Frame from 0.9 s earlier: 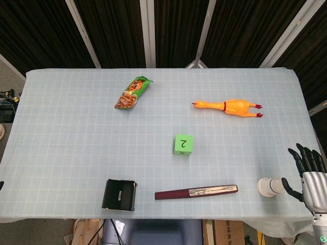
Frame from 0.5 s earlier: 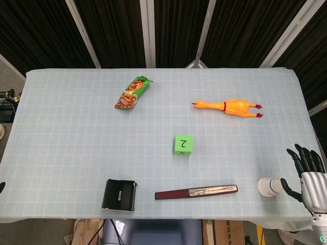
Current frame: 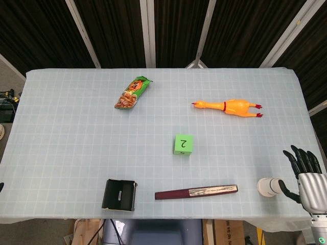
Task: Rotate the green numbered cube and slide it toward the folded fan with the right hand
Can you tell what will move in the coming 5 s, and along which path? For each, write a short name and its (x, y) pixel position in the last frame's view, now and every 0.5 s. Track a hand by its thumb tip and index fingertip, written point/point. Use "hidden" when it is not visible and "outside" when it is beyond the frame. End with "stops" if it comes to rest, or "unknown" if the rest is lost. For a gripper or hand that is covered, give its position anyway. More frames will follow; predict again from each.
right robot hand: (280, 181)/(284, 151) (266, 175)/(262, 145) (240, 162)/(227, 144) (223, 160)/(212, 144) (210, 158)/(199, 142) (204, 155)/(193, 140) (199, 151)/(190, 135) (195, 144)/(186, 128) (195, 141)/(187, 125) (195, 144)/(187, 129) (191, 144)/(183, 129)
left robot hand: (3, 183)/(0, 154) (2, 182)/(0, 153) (3, 181)/(0, 151) (2, 179)/(0, 149) (2, 178)/(0, 148) (2, 177)/(0, 147) (3, 177)/(0, 147) (2, 177)/(0, 147) (1, 177)/(0, 147) (1, 177)/(0, 147) outside

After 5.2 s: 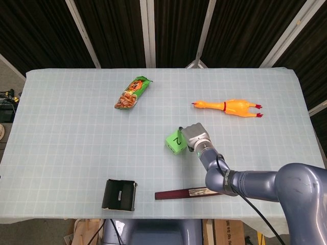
green numbered cube: (177, 142) (173, 145) (170, 151) (169, 158) hidden hidden hidden (184, 169) stops
right robot hand: (189, 143)/(180, 128) (182, 146)/(172, 132) (175, 151)/(163, 138) (173, 158)/(160, 148) (174, 162)/(162, 155) (177, 167)/(166, 161) (179, 170)/(167, 165) (180, 173)/(168, 169) (183, 156)/(173, 147) (200, 130)/(193, 112) (252, 127)/(253, 100)

